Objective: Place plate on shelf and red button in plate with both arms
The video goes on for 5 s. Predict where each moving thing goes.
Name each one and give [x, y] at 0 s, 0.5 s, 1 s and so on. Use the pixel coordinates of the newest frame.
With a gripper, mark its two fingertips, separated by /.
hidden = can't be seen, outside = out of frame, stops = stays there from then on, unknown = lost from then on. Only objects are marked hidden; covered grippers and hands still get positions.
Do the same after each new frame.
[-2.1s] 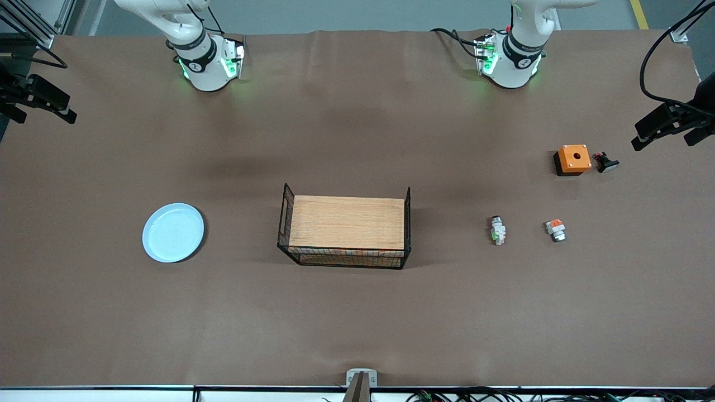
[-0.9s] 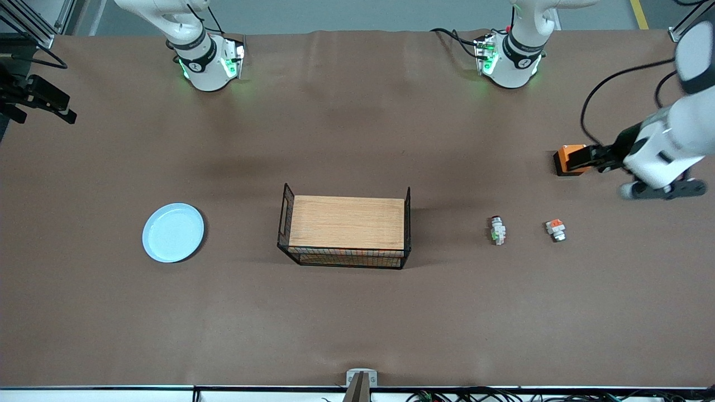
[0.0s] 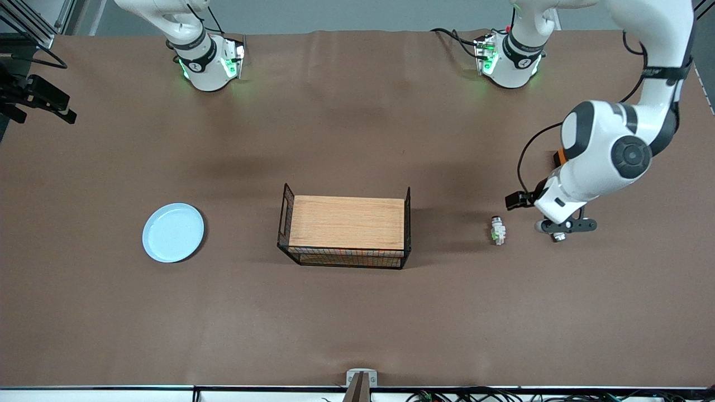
red button with white body: [498, 230] [498, 230] [498, 230] [498, 230] [502, 232] [519, 214] [530, 195] [495, 176] [461, 157] [442, 146] [436, 145]
robot's left gripper: [510, 207]/[542, 206] [492, 229]/[521, 229] [485, 235]/[511, 235] [489, 235]/[503, 235] [495, 237]/[506, 237] [511, 235]/[523, 235] [524, 202]/[537, 200] [489, 184]/[502, 180] [455, 170]/[466, 161] [439, 159]/[447, 148] [435, 158]/[441, 146]
robot's right gripper: [26, 119]/[73, 119] [28, 119]/[74, 119] [30, 118]/[76, 118] [31, 117]/[76, 118] [34, 115]/[79, 116] [33, 114]/[78, 115] [29, 112]/[75, 113] [30, 111]/[76, 112] [30, 112]/[76, 112] [31, 119]/[78, 121] [56, 171]/[98, 173]

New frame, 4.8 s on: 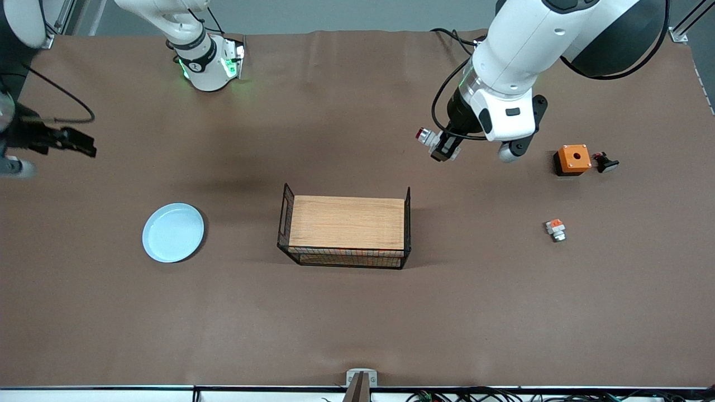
light blue plate: [173, 232] [173, 232] [173, 232] [173, 232] [173, 232] [168, 233] [164, 231] [155, 209] [210, 193] [275, 184] [323, 193]
robot's right gripper: [48, 149]/[92, 152] [63, 202]/[100, 206] [106, 232]/[137, 235] [121, 240]/[149, 241] [128, 235]/[154, 235] [138, 235]/[148, 234] [130, 232]/[130, 232] [119, 192]/[120, 192] [183, 151]/[183, 152] [265, 145]/[265, 146] [322, 155]/[322, 156]

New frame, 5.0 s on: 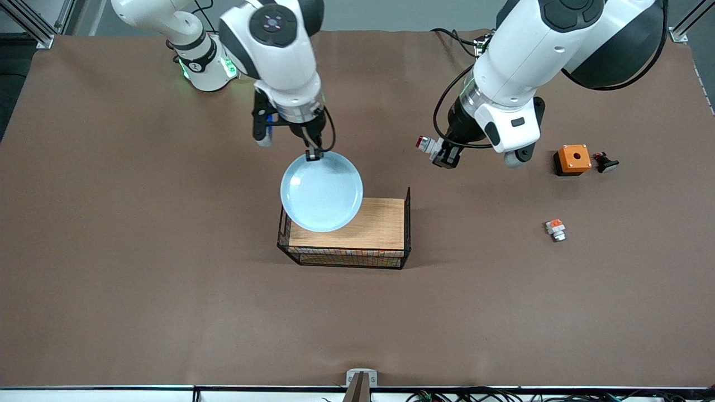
light blue plate: [322, 192] [341, 205] [345, 208] stops
red button with white body: [437, 150] [439, 151] [439, 151] [439, 152] [439, 152] [428, 161] [397, 177] [365, 194] [352, 209] stops
robot's left gripper: [437, 164]/[442, 151] [438, 164]/[443, 151] [439, 165]/[444, 152] [440, 165]/[444, 152] [440, 165]/[444, 152] [435, 171]/[439, 157] [397, 184]/[399, 171] [369, 204]/[369, 192] [357, 218]/[357, 206] stops
robot's right gripper: [320, 154]/[320, 155] [343, 170]/[343, 171] [349, 173]/[349, 174] [350, 177]/[350, 178] [351, 172]/[349, 192] [329, 164]/[337, 196] [221, 165]/[252, 189] [84, 166]/[128, 171] [33, 171]/[79, 172] [24, 171]/[70, 173] [27, 161]/[72, 166]

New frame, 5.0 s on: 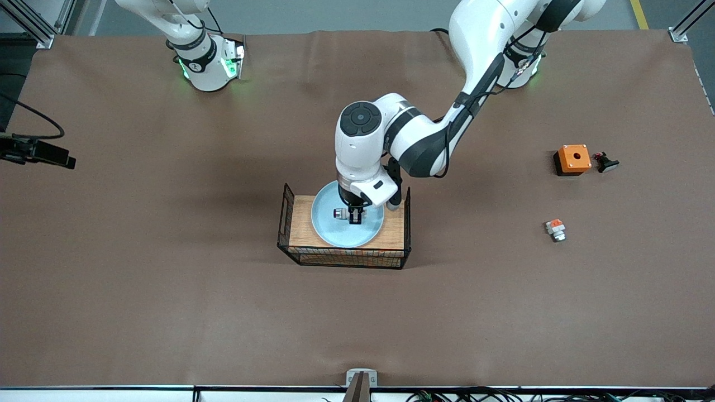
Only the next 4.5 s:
robot's left gripper: [355, 222]/[355, 209] [354, 230]/[353, 199] [389, 219]/[389, 182] [470, 182]/[481, 144] [538, 148]/[570, 130] [593, 148]/[631, 139] [640, 157]/[683, 156] [620, 178]/[664, 179] [617, 180]/[663, 180] [629, 175]/[675, 171]
robot's right gripper: [27, 159]/[72, 164] [28, 123]/[76, 125] [45, 115]/[93, 115] [42, 120]/[89, 120] [39, 127]/[86, 127] [31, 129]/[77, 129] stops

